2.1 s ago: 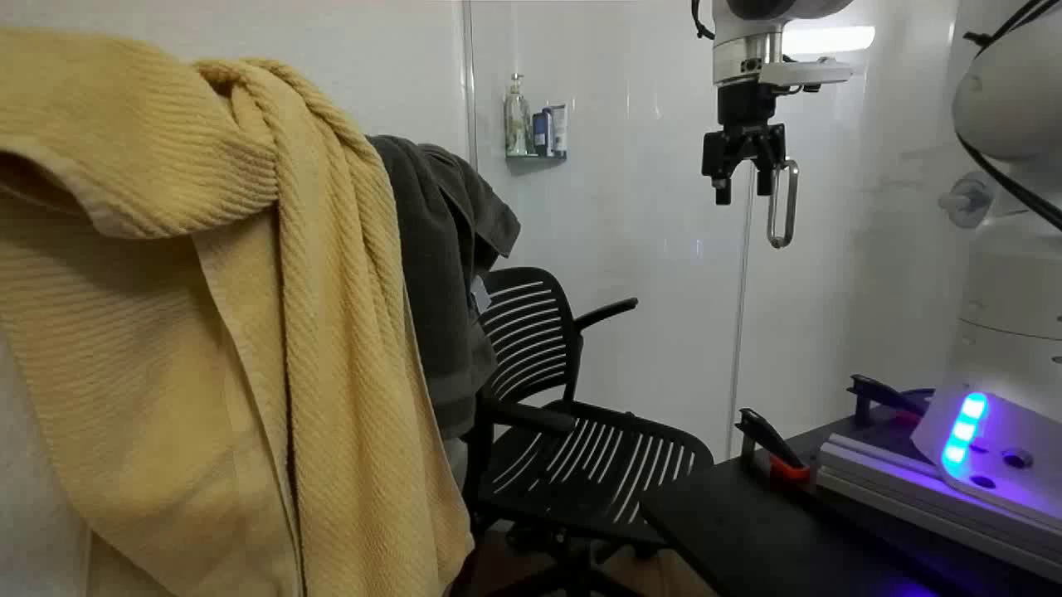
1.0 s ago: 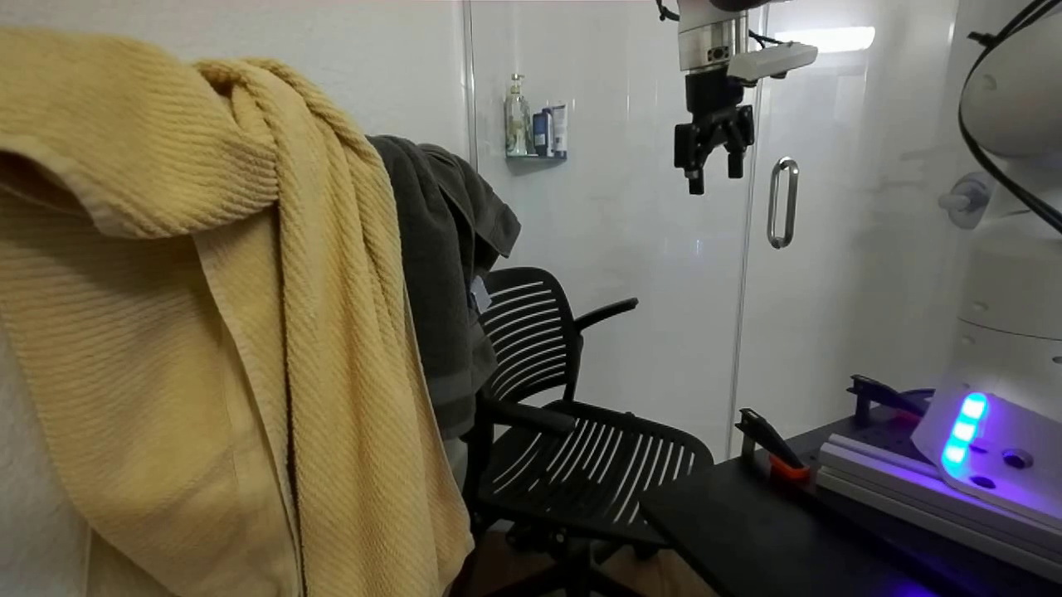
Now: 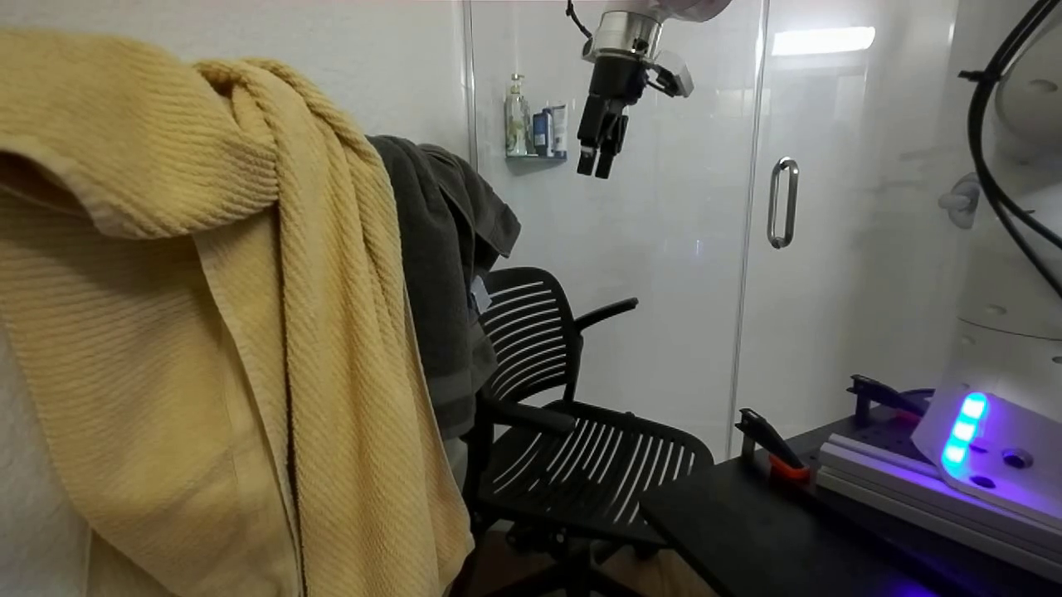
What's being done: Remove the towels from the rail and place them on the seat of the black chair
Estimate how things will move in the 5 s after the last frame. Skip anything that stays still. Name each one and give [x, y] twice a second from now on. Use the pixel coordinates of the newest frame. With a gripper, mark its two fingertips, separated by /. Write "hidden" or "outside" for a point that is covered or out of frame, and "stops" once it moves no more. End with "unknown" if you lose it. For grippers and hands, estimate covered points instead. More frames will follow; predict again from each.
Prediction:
brownish gray towel: [465, 249] [465, 249] [465, 249] [465, 249] [465, 249] [464, 249] [463, 250] [463, 250] [465, 240] [473, 187] [518, 114]
gripper: [600, 176]/[585, 174] [579, 171]/[569, 168] [523, 170]/[513, 171] [514, 181]/[503, 183] [510, 199]/[499, 203] [494, 187]/[482, 192] [485, 191]/[475, 193] [481, 196]/[478, 197] [481, 179]/[480, 179] [499, 93]/[498, 93] [570, 30]/[569, 31]

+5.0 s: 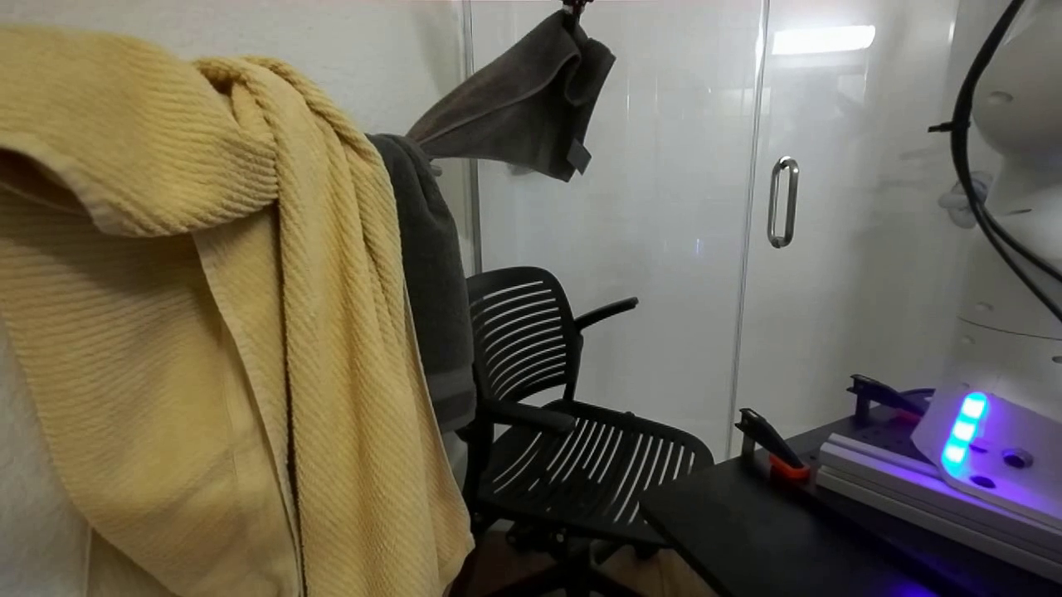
brownish gray towel: [518, 114] [557, 75] [577, 66] [625, 121] [728, 167] [614, 265] [614, 321] [579, 374] [569, 438] [569, 456] [569, 456]
gripper: [570, 30]/[569, 31] outside outside outside [693, 29]/[690, 28] [648, 124]/[646, 124] [612, 173]/[610, 173] [601, 168]/[596, 168] [608, 154]/[587, 156] [601, 132]/[570, 124] [574, 163]/[548, 142]

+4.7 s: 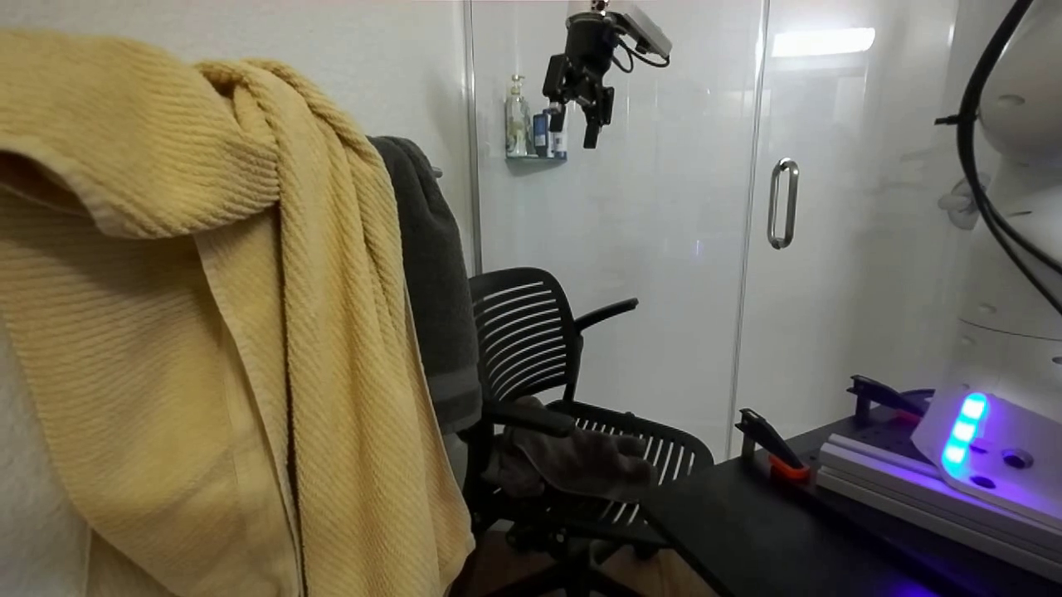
dark gray towel: [423, 282] [423, 282] [423, 282] [423, 282] [423, 282] [423, 282] [423, 280] [435, 267] [458, 166] [554, 123] [595, 165]
gripper: [587, 147]/[557, 132] [573, 164]/[547, 144] [526, 198]/[505, 183] [470, 178]/[448, 170] [446, 169]/[420, 154] [429, 168]/[405, 152] [419, 170]/[409, 163] [428, 153]/[426, 152] [479, 43]/[476, 42] outside [591, 22]/[589, 21]

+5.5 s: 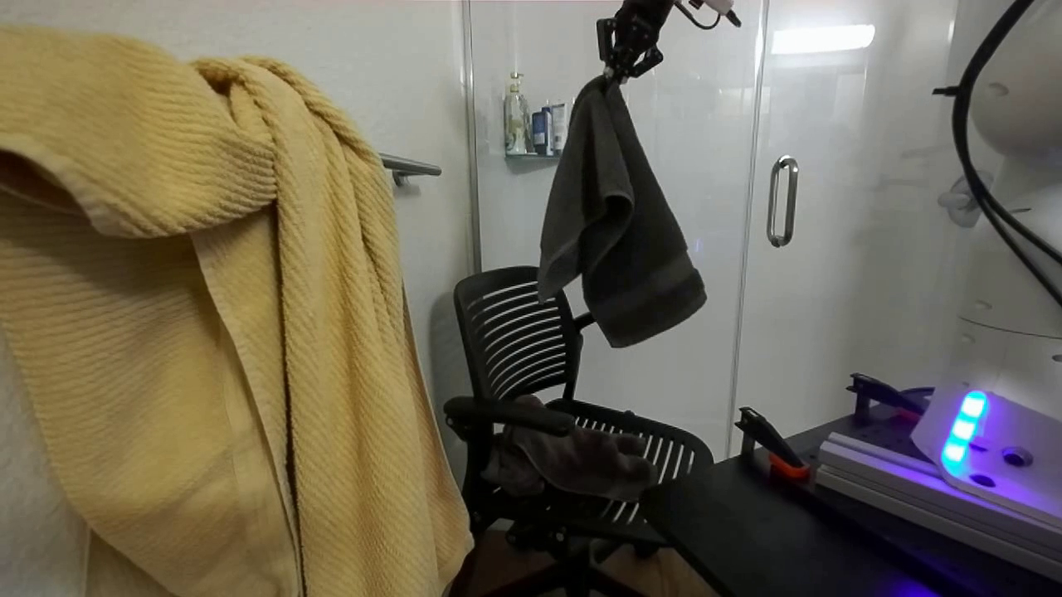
dark gray towel: [617, 222] [610, 247] [591, 255] [569, 339] [547, 423] [544, 434] stops
gripper: [609, 98]/[607, 96] [601, 143]/[599, 143] [571, 159]/[569, 159] [565, 142]/[544, 141] [559, 121]/[524, 111] [496, 145]/[461, 119] [485, 141]/[461, 104] [460, 156]/[438, 121] [375, 139]/[342, 115] [357, 75]/[301, 24] [354, 93]/[284, 11]

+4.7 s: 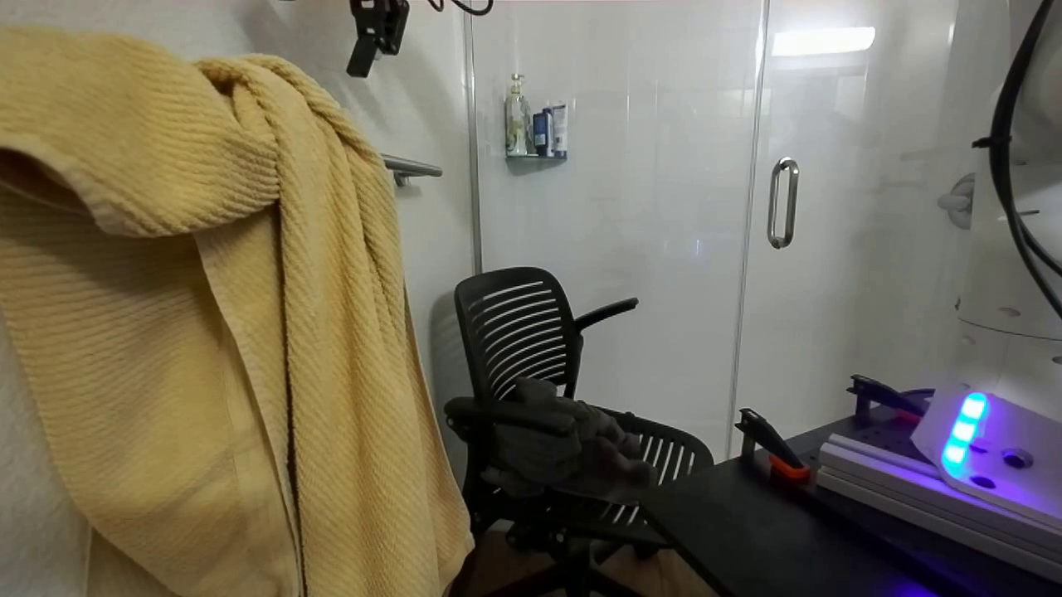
yellow towel: [229, 323] [229, 323] [227, 325] [225, 327] [222, 328] [227, 327] [231, 326] [240, 321] [313, 253] [385, 185] [456, 130]
gripper: [355, 72]/[292, 2] [368, 122]/[302, 48] [401, 189]/[360, 154] [395, 202]/[385, 197] [377, 205]/[367, 202] [370, 198]/[355, 190] [336, 182]/[323, 159] [334, 175]/[328, 164] [337, 107]/[329, 98] outside outside

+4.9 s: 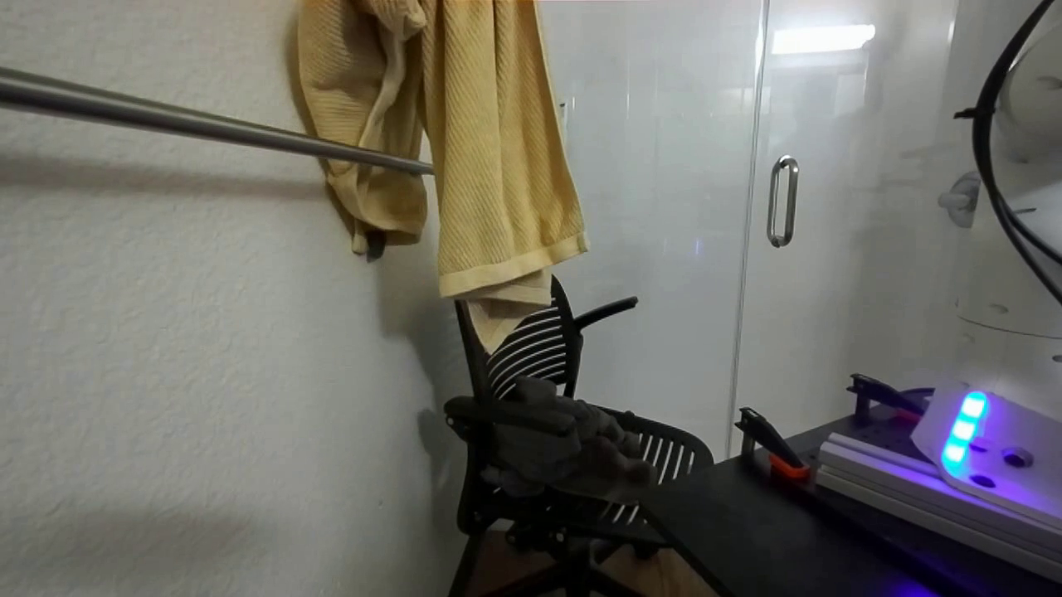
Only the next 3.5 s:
yellow towel: [448, 126] [511, 154] [574, 183] [616, 222] [578, 304] [572, 338] [575, 360] [574, 415]
gripper: outside outside outside [611, 63]/[600, 58] [582, 160]/[572, 156] [564, 193]/[554, 191] [575, 197]/[566, 198] [575, 187]/[550, 189]

